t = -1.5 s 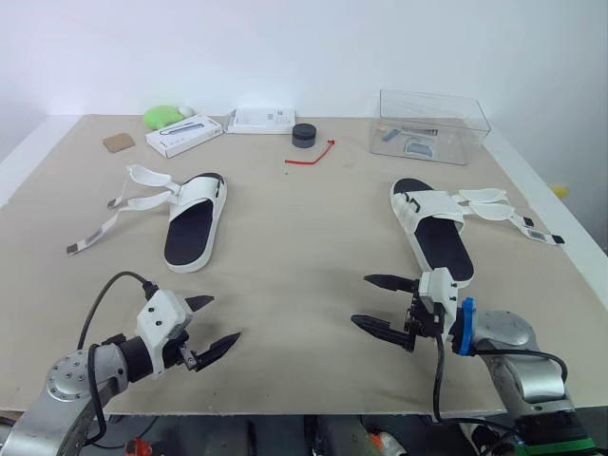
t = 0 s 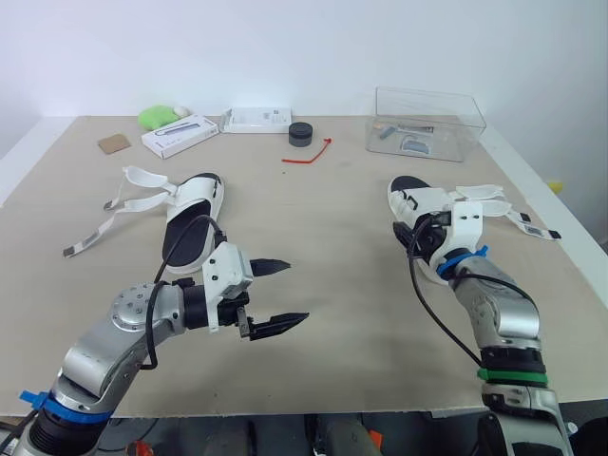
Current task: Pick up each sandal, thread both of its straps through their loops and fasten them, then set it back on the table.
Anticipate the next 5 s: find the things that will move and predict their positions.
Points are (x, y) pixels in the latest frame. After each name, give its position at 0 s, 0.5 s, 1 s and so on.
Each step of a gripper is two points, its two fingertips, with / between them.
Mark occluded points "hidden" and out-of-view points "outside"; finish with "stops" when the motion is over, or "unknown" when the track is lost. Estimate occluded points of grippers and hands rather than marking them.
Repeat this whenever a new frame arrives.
white sandal with black insole: (432, 224) (400, 231) (369, 237) (343, 293) (328, 306) (320, 295) stops
left gripper: (291, 265)/(310, 313) (278, 264)/(297, 312) (266, 263)/(285, 311) (254, 278)/(267, 331) (250, 282)/(262, 336) (249, 277)/(262, 328) (249, 277)/(262, 326) (252, 280)/(262, 321) (259, 286)/(261, 310) (265, 293)/(260, 299) (263, 297)/(259, 301)
right gripper: (403, 217)/(393, 226) (383, 229)/(374, 237) (363, 241)/(354, 249) (356, 296)/(345, 320) (349, 309)/(336, 337) (340, 298)/(326, 325) (338, 294)/(330, 321) (338, 283)/(339, 313) (338, 260)/(337, 293) (337, 237)/(335, 273) (316, 231)/(319, 234)

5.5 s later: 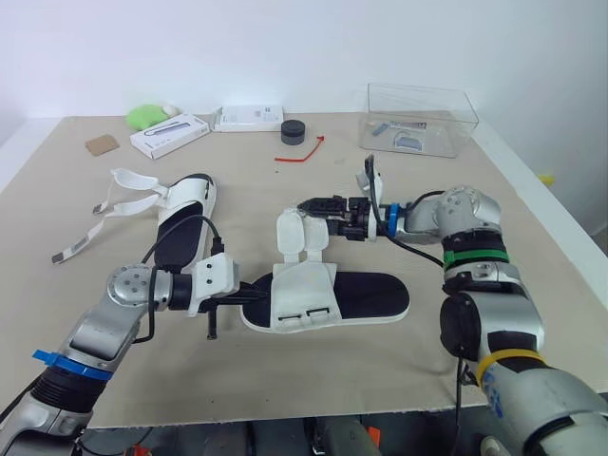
white sandal with black insole: (319, 293) (320, 293) (321, 293) (318, 294) (319, 295) (320, 296) (321, 297) (322, 308) (321, 306) (316, 297) (313, 289)
right gripper: (297, 206)/(303, 212) (301, 194)/(305, 199) (297, 193)/(300, 197) (296, 251)/(300, 255) (305, 251)/(316, 283) (313, 275)/(318, 306) (319, 310)/(315, 332) (321, 313)/(317, 337) (329, 341)/(330, 369) (319, 330)/(314, 355) (308, 328)/(302, 352)

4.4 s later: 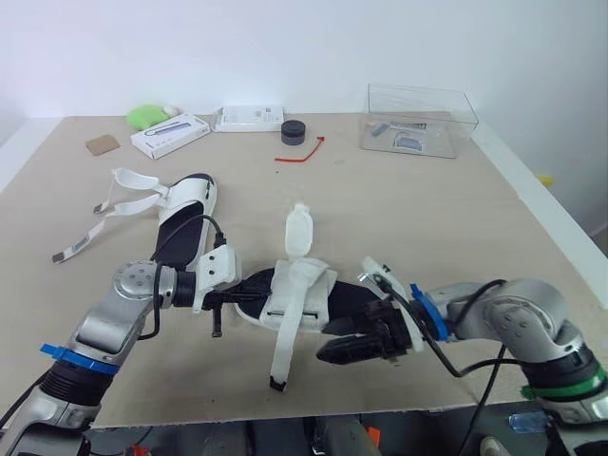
white sandal with black insole: (316, 298) (314, 290) (311, 282) (309, 275) stops
right gripper: (321, 331)/(316, 355) (310, 328)/(304, 353) (300, 326)/(292, 350) (289, 323)/(280, 348) (280, 321)/(271, 337) (272, 321)/(267, 329) (273, 317)/(270, 322) (299, 268)/(297, 271) (304, 249)/(302, 253) (321, 271)/(319, 277) (298, 314)/(293, 323)

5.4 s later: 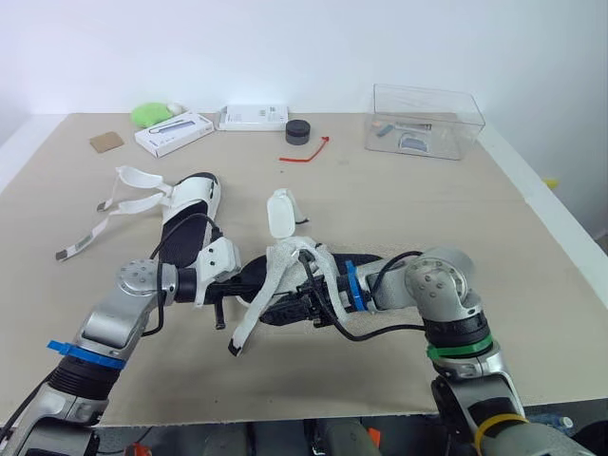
right gripper: (263, 313)/(259, 320) (252, 306)/(247, 313) (257, 299)/(255, 304) (286, 265)/(283, 270) (310, 240)/(307, 244) (324, 237)/(322, 241) (302, 240)/(300, 244) (298, 242)/(295, 246) (301, 243)/(298, 247) (303, 244)/(300, 248) (304, 247)/(301, 251)

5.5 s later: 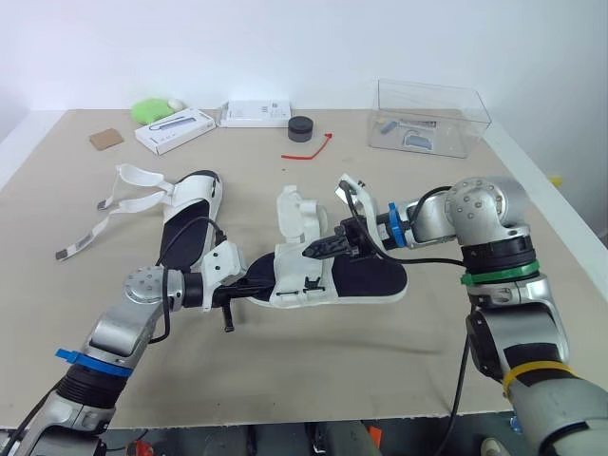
white sandal with black insole: (321, 272) (324, 277) (326, 280) (328, 280) (329, 280) (331, 285) (333, 289) (333, 292) stops
right gripper: (305, 250)/(302, 254) (302, 254)/(299, 258) (302, 255)/(299, 259) (304, 255)/(301, 259) (306, 255)/(303, 258) (300, 254)/(297, 257) (297, 254)/(295, 258) (305, 259)/(302, 263) (305, 260)/(302, 264) (305, 262)/(302, 266) (302, 268)/(299, 272)

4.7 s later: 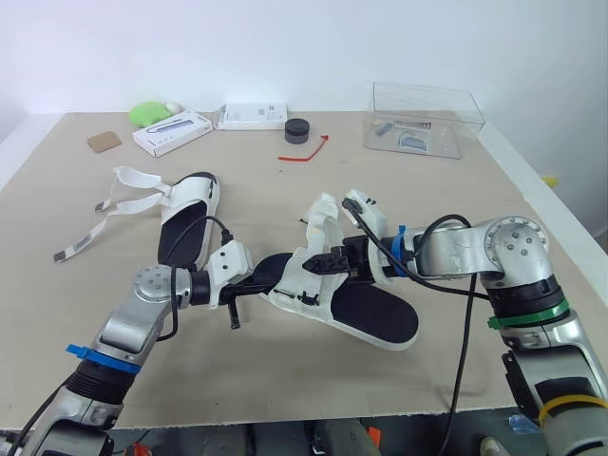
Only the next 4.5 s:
white sandal with black insole: (333, 294) (333, 294) (333, 294) (334, 295) (334, 295) (334, 294) (333, 294) (328, 283) (322, 274) (315, 264)
right gripper: (305, 262)/(302, 266) (302, 266)/(300, 270) (308, 252)/(305, 255) (310, 258)/(307, 262) (311, 274)/(307, 278) (313, 283)/(305, 293) (364, 269)/(346, 291) (336, 264)/(332, 276) (347, 256)/(343, 270) (358, 249)/(355, 263)

